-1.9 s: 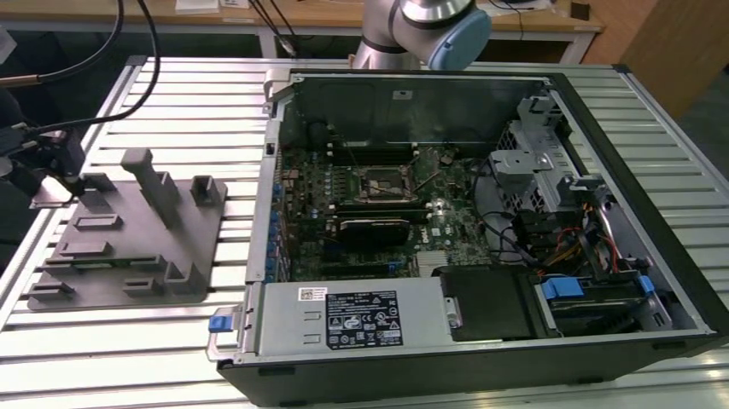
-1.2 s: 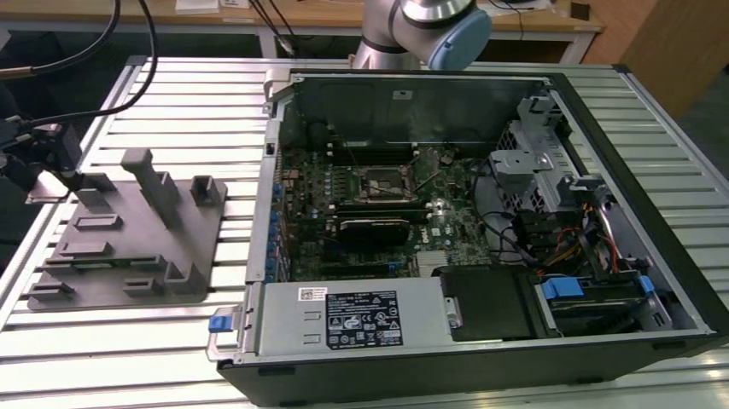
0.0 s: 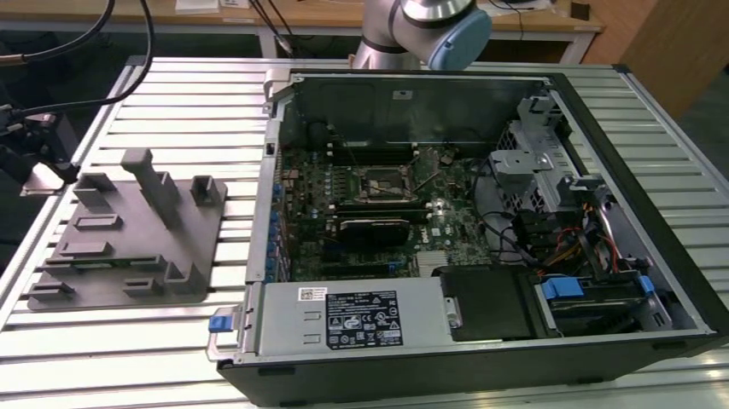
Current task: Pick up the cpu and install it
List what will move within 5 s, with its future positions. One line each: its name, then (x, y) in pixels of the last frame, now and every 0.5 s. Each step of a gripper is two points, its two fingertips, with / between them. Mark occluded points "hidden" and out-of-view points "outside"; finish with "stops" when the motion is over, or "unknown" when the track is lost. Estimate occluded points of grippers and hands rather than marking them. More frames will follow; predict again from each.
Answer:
silver square CPU: (42, 180) (41, 177) (39, 175) (35, 171) (32, 167) (28, 162) (24, 157) (21, 153) (17, 148) (14, 144) (11, 138)
gripper: (72, 181)/(34, 182) (71, 179)/(33, 180) (69, 177)/(31, 178) (66, 173)/(27, 174) (62, 168)/(23, 169) (59, 163)/(18, 164) (55, 159)/(15, 160) (53, 155)/(12, 156) (50, 151)/(9, 152) (47, 147)/(5, 148) (44, 142)/(1, 143)

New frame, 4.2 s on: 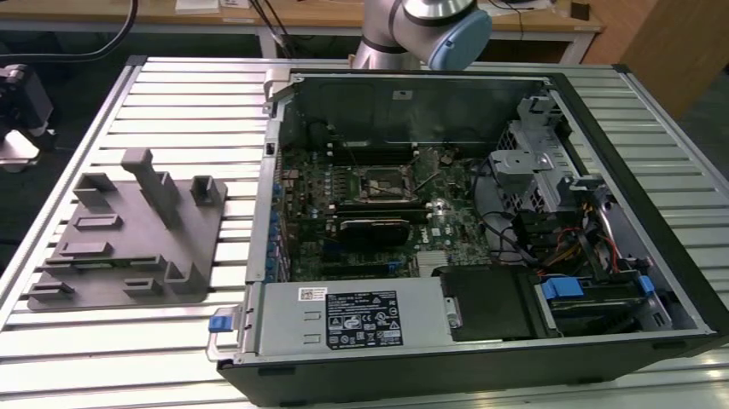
silver square CPU: (16, 147) (13, 142) (10, 136) (7, 131) (4, 126) (1, 122) (0, 117) (0, 112) (0, 108) stops
gripper: (49, 150)/(7, 151) (45, 145)/(4, 146) (43, 140)/outside (39, 135)/outside (36, 129)/outside (33, 124)/outside (30, 119)/outside (25, 113)/outside (21, 108)/outside (18, 107)/outside (14, 103)/outside

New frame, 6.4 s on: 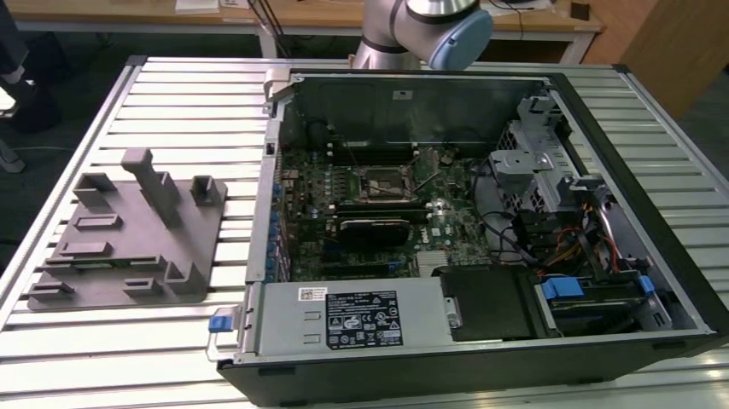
silver square CPU: (0, 101) (12, 101) (25, 101) (37, 101) (53, 101) (70, 101) (86, 101) (101, 101) (123, 101) (143, 101) (162, 101)
gripper: (30, 103)/outside (44, 103)/outside (60, 104)/(13, 104) (74, 105)/(28, 105) (89, 105)/(43, 105) (104, 105)/(59, 105) (120, 105)/(75, 105) (135, 106)/(90, 106) (153, 106)/(108, 106) (173, 106)/(129, 106) (192, 106)/(148, 106)

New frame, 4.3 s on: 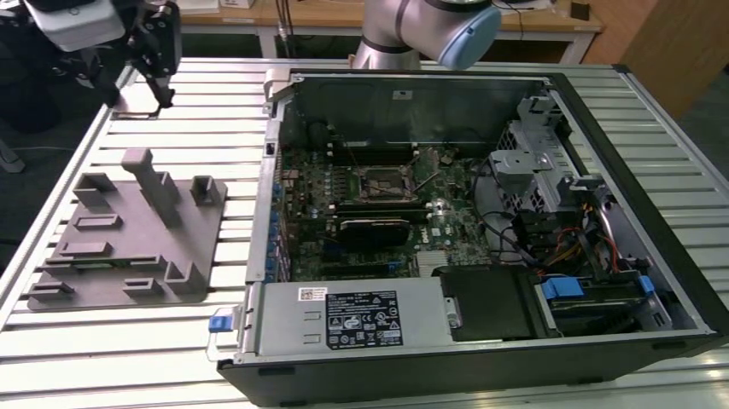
silver square CPU: (136, 101) (154, 101) (175, 101) (193, 101) (208, 101) (229, 101) (251, 101) (269, 101) (288, 101) (307, 101) (327, 101)
gripper: (165, 106)/(121, 106) (185, 106)/(141, 106) (204, 105)/(160, 106) (221, 105)/(178, 105) (238, 105)/(195, 105) (256, 105)/(214, 105) (275, 105)/(233, 105) (295, 105)/(253, 105) (315, 105)/(273, 105) (332, 104)/(291, 105) (348, 104)/(307, 105)

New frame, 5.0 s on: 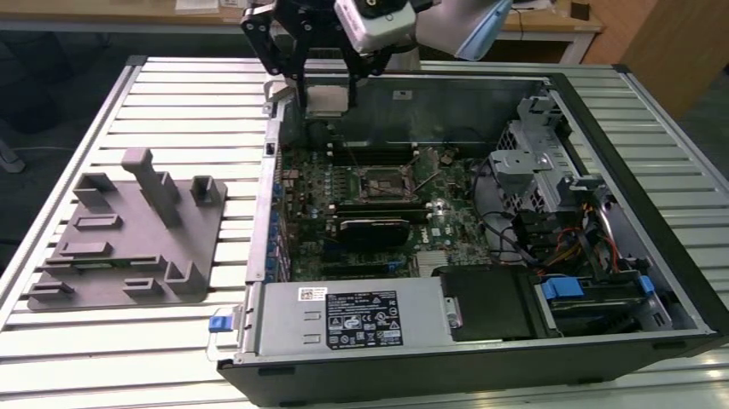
silver square CPU: (327, 101) (338, 102) (349, 104) (359, 105) (370, 107) (375, 109) (379, 112) (383, 115) (386, 118) (387, 121) (389, 123)
gripper: (348, 104)/(307, 105) (364, 105)/(323, 105) (376, 107)/(336, 107) (385, 109)/(346, 109) (392, 111)/(353, 111) (394, 113)/(356, 113) (397, 116)/(360, 116) (400, 119)/(364, 119) (403, 121)/(367, 121) (404, 123)/(370, 123) (405, 126)/(371, 126)

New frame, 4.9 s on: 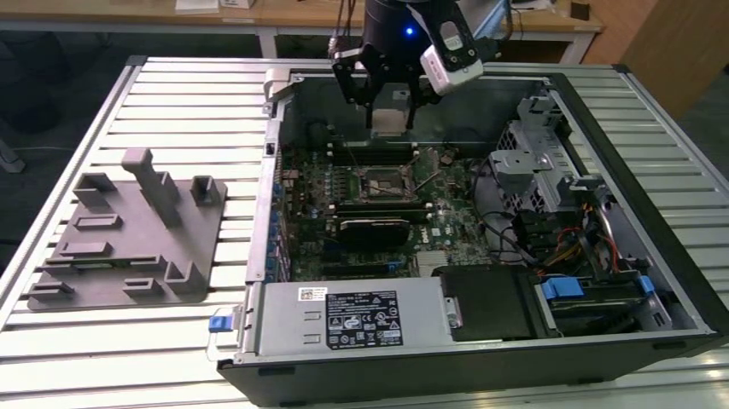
silver square CPU: (388, 123) (390, 127) (391, 131) (391, 135) (391, 140) (392, 145) stops
gripper: (405, 126)/(371, 126) (405, 129)/(372, 129) (406, 134)/(373, 134) (406, 139)/(373, 139) (406, 143)/(374, 143) (407, 147)/(375, 147) stops

